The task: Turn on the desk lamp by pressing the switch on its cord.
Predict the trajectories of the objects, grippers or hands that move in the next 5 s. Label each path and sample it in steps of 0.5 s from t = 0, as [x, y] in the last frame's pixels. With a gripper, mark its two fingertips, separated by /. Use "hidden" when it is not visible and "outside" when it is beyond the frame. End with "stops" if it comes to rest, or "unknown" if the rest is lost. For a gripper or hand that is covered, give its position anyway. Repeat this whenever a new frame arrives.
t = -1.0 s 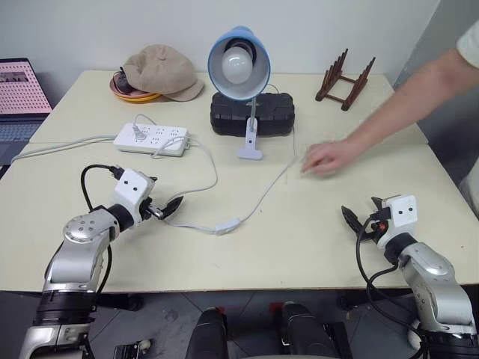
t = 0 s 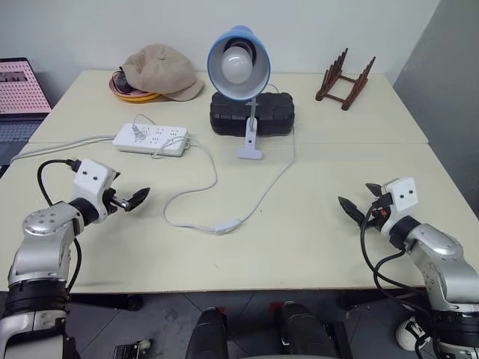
white inline cord switch: [228, 226] [228, 226] [228, 226] [229, 225] [232, 223] [257, 188] [265, 191] [268, 189] [269, 186] [267, 188] [260, 191]
left gripper: [150, 188]/[121, 174] [192, 217]/[180, 189] [216, 242]/[212, 210] [224, 242]/[221, 220] [226, 233]/[223, 224] [257, 204]/[253, 201] [266, 208]/[262, 205] [269, 206]/[265, 203] [270, 205]/[266, 203] [267, 206]/[263, 202] [259, 206]/[254, 200]
right gripper: [338, 196]/[365, 184] [306, 240]/[319, 213] [286, 261]/[296, 229] [282, 261]/[293, 230] [283, 263]/[294, 231] [287, 203]/[290, 202] [263, 187]/[266, 185] [260, 187]/[263, 185] [261, 190]/[264, 189] [268, 194]/[272, 192] [296, 209]/[305, 203]

